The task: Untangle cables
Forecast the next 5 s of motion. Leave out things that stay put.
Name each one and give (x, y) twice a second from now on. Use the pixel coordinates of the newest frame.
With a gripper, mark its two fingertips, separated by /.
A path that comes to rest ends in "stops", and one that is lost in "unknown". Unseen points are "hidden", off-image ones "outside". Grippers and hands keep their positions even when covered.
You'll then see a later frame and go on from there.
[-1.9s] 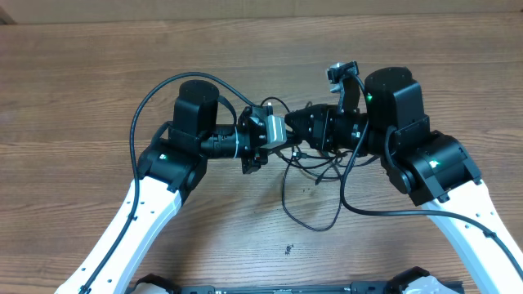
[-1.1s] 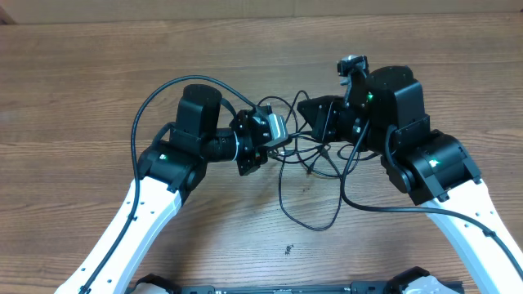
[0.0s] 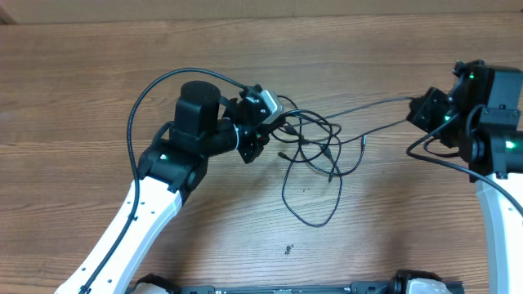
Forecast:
thick black cable: (320, 142) (316, 132) (306, 121) (304, 116) (297, 118) (302, 128) (311, 140) (295, 134) (275, 132) (269, 142) (267, 150)
thin black cable: (311, 167) (307, 159) (299, 152) (299, 150) (302, 154) (310, 159) (320, 163) (313, 152) (293, 135) (278, 130) (276, 134)
black cable with silver USB plug: (347, 129) (329, 133) (293, 142) (294, 144) (298, 159) (308, 169) (319, 178) (322, 169) (313, 157) (297, 155) (289, 156)
robot's left gripper: (283, 118)/(283, 119) (268, 99)/(268, 99) (273, 87)/(273, 87) (276, 84)/(276, 84) (274, 73)/(274, 73) (288, 81)/(288, 81) (300, 86)/(300, 86) (259, 84)/(259, 84) (220, 87)/(220, 87) (213, 98)/(215, 96) (186, 115)/(217, 106)
robot's right gripper: (417, 106)/(417, 107) (452, 113)/(462, 120) (422, 115)/(433, 122) (363, 125)/(374, 124) (301, 138)/(313, 121) (285, 139)/(297, 118) (288, 128)/(291, 123) (291, 131)/(291, 131) stops

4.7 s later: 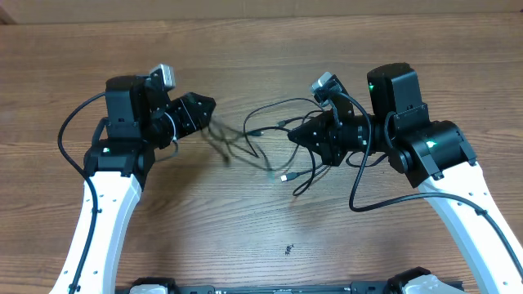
thick black cable: (270, 149) (266, 150) (264, 134) (268, 104) (303, 66) (374, 53) (423, 53) (407, 63) (425, 84) (440, 106) (450, 128)
thin black cable: (276, 132) (276, 135) (276, 136) (275, 138) (269, 143) (258, 160) stops
black cable with silver USB plug: (290, 155) (288, 157) (285, 156) (281, 156) (272, 161) (260, 169) stops
robot's left gripper: (196, 110)/(214, 102) (185, 122)/(218, 111) (185, 143)/(219, 133) (184, 145)/(219, 135) (184, 147)/(219, 137) stops
robot's right gripper: (292, 135)/(292, 135) (291, 132)/(291, 132) (280, 99)/(280, 99) (282, 49)/(282, 49) outside outside outside outside (495, 27)/(495, 27) outside outside

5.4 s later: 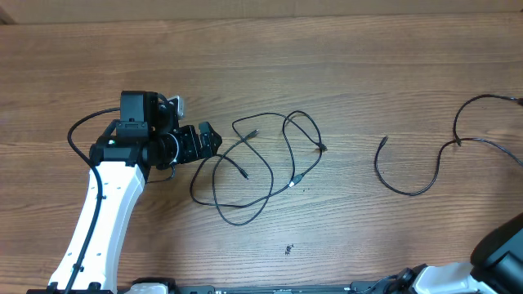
thick black cable: (458, 145) (458, 145) (458, 145) (458, 145) (458, 145) (458, 148) (457, 151) (446, 155) (439, 157) stops
robot's right gripper: outside outside (458, 82)/(484, 106) (448, 109)/(478, 132) (446, 126)/(464, 140) (451, 138)/(451, 139) (457, 131)/(457, 131) (421, 151)/(421, 151) (402, 141)/(427, 159) (408, 129)/(436, 149) (369, 133)/(394, 145)

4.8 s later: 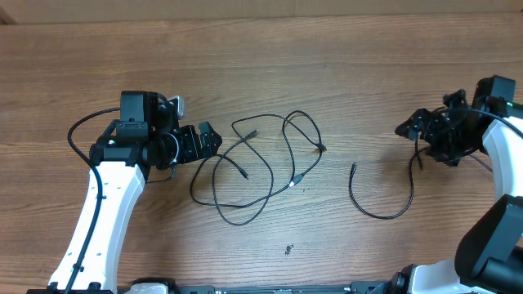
robot's right gripper: (395, 132)/(421, 150) (316, 138)/(343, 136) (288, 160)/(316, 146) (269, 194)/(302, 182) (246, 179)/(278, 175) (248, 191)/(279, 188) (257, 181)/(281, 181) (260, 182)/(274, 182) (266, 178)/(272, 180) (266, 179)/(266, 179) (271, 188)/(271, 188)

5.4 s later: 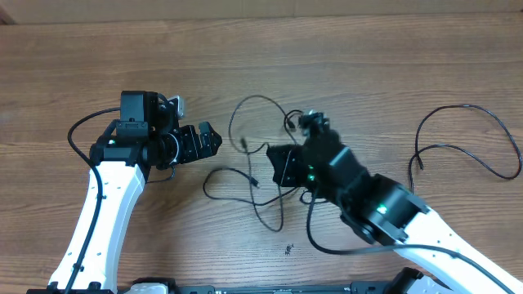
thin black cable: (263, 157) (270, 119) (279, 128) (277, 116) (272, 102) (276, 100) (306, 141) stops
black cable with silver USB plug: (266, 171) (290, 172) (287, 165) (286, 157) (283, 143) (287, 139) (310, 166) stops
robot's right gripper: (272, 149)/(272, 149) (289, 87)/(289, 87) (292, 73)/(292, 73) (309, 58)/(309, 58) (308, 48)/(308, 48) (327, 19)/(327, 19) (373, 36)/(373, 36) (328, 97)/(358, 103) (279, 133)/(317, 139) (271, 148)/(300, 153) (277, 154)/(297, 158)

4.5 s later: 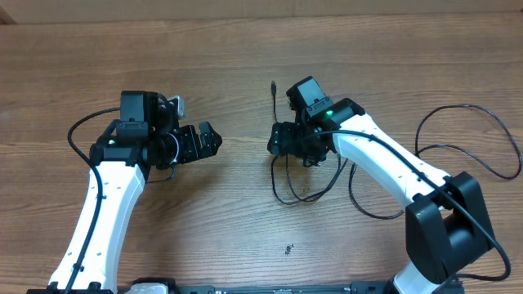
thin black cable: (306, 142) (306, 142) (304, 145) (291, 88) (313, 60) (335, 45) (396, 45) (369, 34) (410, 52) (449, 69) (456, 72)
black cable with silver USB plug: (309, 165) (309, 165) (308, 162) (289, 121) (277, 116) (274, 118) stops
robot's right gripper: (271, 148)/(300, 153) (277, 154)/(297, 158) (275, 164)/(275, 164) (265, 66)/(265, 66) outside outside outside outside (469, 8)/(469, 8) outside outside

